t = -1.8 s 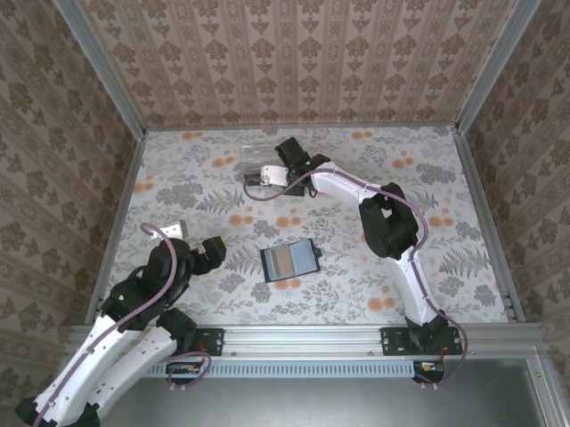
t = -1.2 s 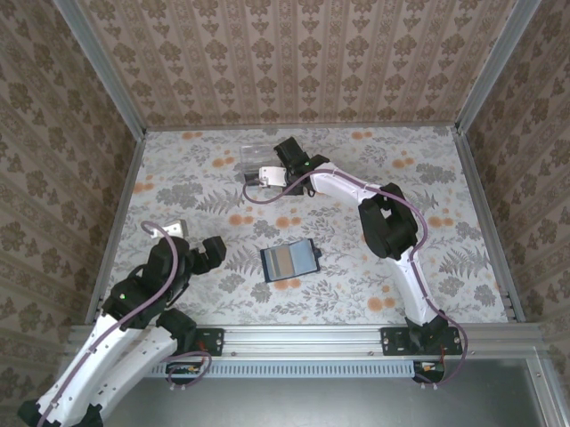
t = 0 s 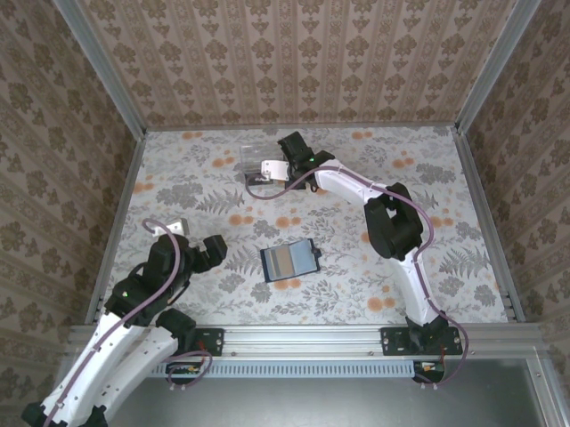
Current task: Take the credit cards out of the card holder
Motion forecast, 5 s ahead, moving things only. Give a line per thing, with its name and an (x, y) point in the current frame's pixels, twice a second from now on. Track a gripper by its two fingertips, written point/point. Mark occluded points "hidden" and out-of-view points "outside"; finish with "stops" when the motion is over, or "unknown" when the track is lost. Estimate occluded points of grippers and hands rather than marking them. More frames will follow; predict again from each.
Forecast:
robot's left gripper: (188, 251)/(218, 241) (188, 251)/(218, 241) (188, 251)/(218, 241) (189, 252)/(219, 242) (193, 251)/(223, 241) (203, 222)/(223, 214) (228, 184)/(237, 182) (235, 168)/(243, 166) (237, 164)/(243, 163) (236, 165)/(245, 164) (235, 147)/(245, 145)
robot's right gripper: (288, 174)/(289, 173) (288, 177)/(288, 176) (288, 177)/(288, 171) (288, 174)/(288, 167) (291, 173)/(295, 161) (310, 180)/(324, 172) (330, 200)/(361, 195) (337, 204)/(368, 201) (337, 206)/(367, 203) stops

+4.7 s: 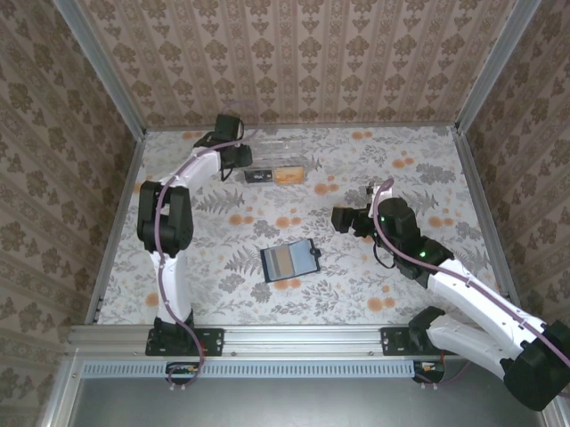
clear acrylic card stand: (273, 161) (272, 161) (272, 161) (271, 161) (270, 166) (273, 186) (275, 193) (276, 199) stops
black card: (258, 176) (258, 176) (257, 176) (256, 175) (255, 181) (257, 201) (260, 209) (262, 215) stops
plain gold card: (288, 174) (288, 174) (288, 174) (286, 175) (285, 180) (289, 201) (291, 207) (293, 212) stops
robot's left gripper: (235, 161)/(245, 159) (236, 148)/(245, 147) (236, 150)/(244, 149) (238, 150)/(244, 150) (237, 156)/(243, 155) (239, 176)/(245, 175) (239, 191)/(248, 190) (231, 183)/(254, 180) (236, 231)/(255, 227) (261, 260)/(274, 256) (271, 259)/(283, 255)
robot's right gripper: (337, 209)/(367, 206) (336, 209)/(367, 207) (335, 209)/(366, 207) (335, 209)/(365, 207) (335, 210)/(365, 208) (335, 213)/(365, 211) (336, 216)/(366, 214) (335, 223)/(357, 221) (308, 242)/(314, 240) (304, 254)/(305, 254) (308, 260)/(309, 260)

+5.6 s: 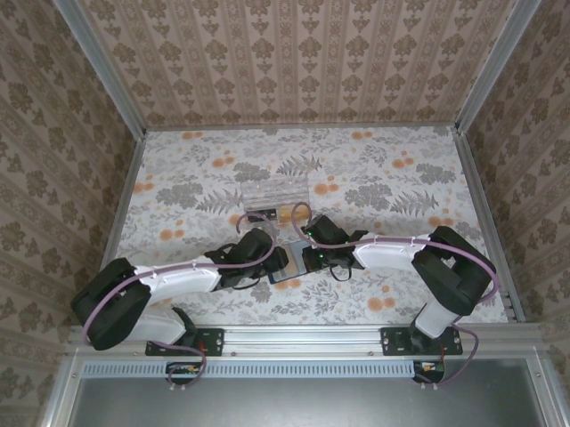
robot's left gripper: (272, 263)/(283, 259) (270, 264)/(281, 260) (272, 265)/(284, 260) (276, 260)/(290, 255) (274, 259)/(288, 254) (277, 261)/(289, 256) (276, 262)/(289, 258) (279, 261)/(293, 256) (278, 261)/(292, 256) (278, 262)/(292, 257) (279, 260)/(299, 254)
robot's right gripper: (306, 260)/(307, 260) (308, 254)/(311, 253) (311, 263)/(314, 262) (309, 262)/(312, 262) (309, 262)/(312, 262) (309, 262)/(312, 261) (309, 262)/(312, 261) (309, 262)/(314, 261) (322, 260)/(328, 259) stops

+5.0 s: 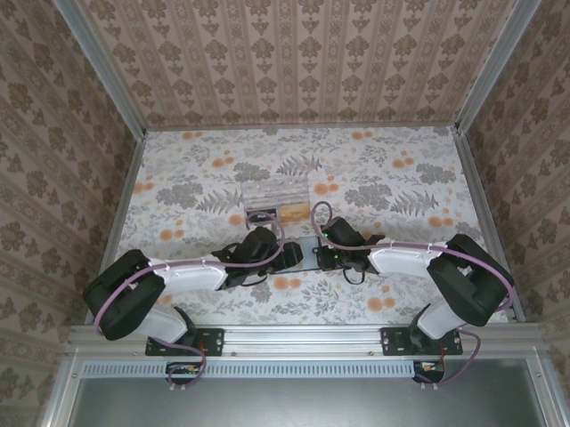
robot's left gripper: (279, 260)/(299, 254) (281, 258)/(301, 252) (281, 257)/(305, 249) (281, 257)/(304, 250) (278, 258)/(301, 250) (272, 252)/(278, 250) (276, 258)/(277, 258) (278, 258)/(279, 258) (278, 258)/(278, 258) (276, 259)/(276, 258) (285, 248)/(286, 248)
robot's right gripper: (320, 260)/(324, 260) (320, 260)/(324, 259) (320, 260)/(324, 259) (320, 260)/(324, 259) (320, 260)/(327, 259) (320, 251)/(324, 251) (301, 253)/(305, 253) (298, 255)/(302, 255) (300, 252)/(301, 252) (307, 252)/(308, 252) (307, 252)/(308, 252)

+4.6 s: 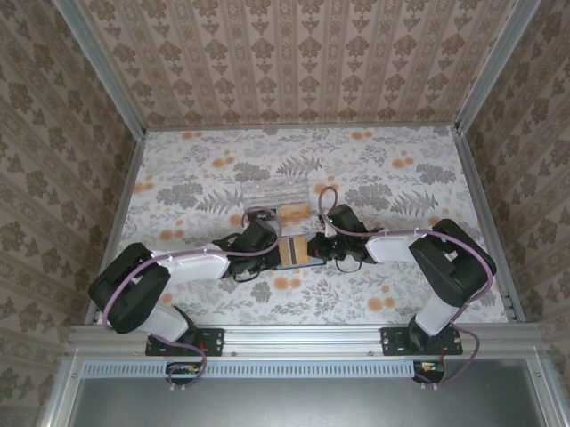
gold card with black stripe: (297, 250) (297, 250) (298, 250) (299, 250) (312, 248) (328, 243) (313, 221) (304, 219) (298, 217) stops
robot's left gripper: (276, 259)/(276, 259) (286, 251)/(286, 251) (286, 253)/(287, 253) (287, 253)/(287, 253) (287, 253)/(287, 253) (287, 254)/(287, 254) (253, 226)/(281, 220) (205, 242)/(231, 233) (205, 250)/(230, 240) (204, 252)/(230, 242) (204, 255)/(230, 245)
robot's right gripper: (307, 252)/(308, 252) (307, 252)/(308, 252) (303, 251)/(306, 252) (307, 251)/(308, 252) (321, 249)/(321, 249) (335, 244)/(335, 244) (322, 221)/(322, 221) (301, 214)/(301, 214) (299, 216)/(299, 215) (299, 207)/(299, 207) (297, 211)/(297, 210)

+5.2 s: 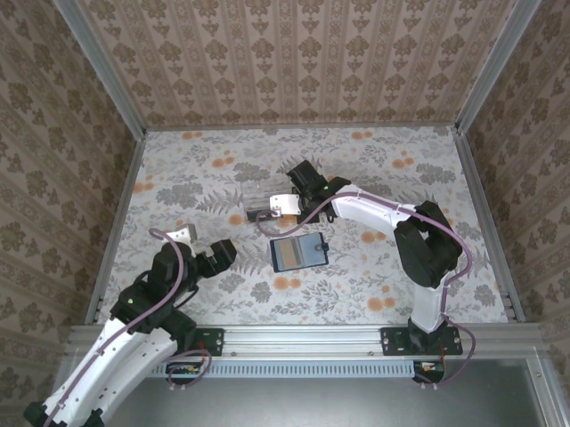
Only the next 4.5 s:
robot's left gripper: (204, 255)/(230, 245) (204, 255)/(230, 245) (215, 259)/(238, 250) (241, 258)/(257, 251) (265, 256)/(279, 251) (277, 256)/(290, 252) stops
robot's right gripper: (296, 209)/(296, 209) (296, 212)/(296, 206) (295, 194)/(297, 190) (317, 232)/(321, 231) (320, 247)/(325, 246) stops

